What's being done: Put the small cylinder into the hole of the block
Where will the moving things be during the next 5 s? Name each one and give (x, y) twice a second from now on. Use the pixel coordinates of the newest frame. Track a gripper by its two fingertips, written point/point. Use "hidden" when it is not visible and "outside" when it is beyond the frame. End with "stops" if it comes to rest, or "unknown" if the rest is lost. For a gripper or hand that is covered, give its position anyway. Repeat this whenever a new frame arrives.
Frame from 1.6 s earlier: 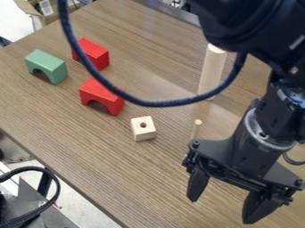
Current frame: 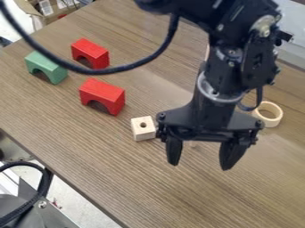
small wooden cylinder: (195, 133) (195, 133) (195, 133) (195, 133) (180, 117) (162, 101) (155, 102) (148, 103) (145, 110) (142, 113) (143, 116)
black robot gripper: (173, 164)/(225, 169) (174, 153)/(222, 157) (173, 134)/(218, 135) (183, 131)/(213, 132) (173, 116)/(187, 117) (155, 101)/(168, 101) (148, 101)/(161, 101) (142, 101)/(154, 100) (139, 107)/(151, 107) (136, 111)/(149, 111) (137, 114)/(150, 114)

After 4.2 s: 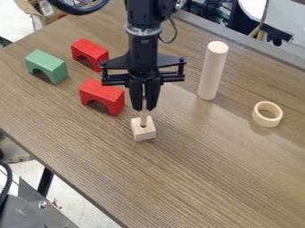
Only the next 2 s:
small wooden cylinder: (144, 113) (142, 114) (144, 117) (145, 120) (147, 124)
black robot gripper: (138, 110)/(151, 110) (136, 112)/(149, 112) (138, 115)/(150, 115) (139, 118)/(152, 118) (141, 122)/(153, 122)

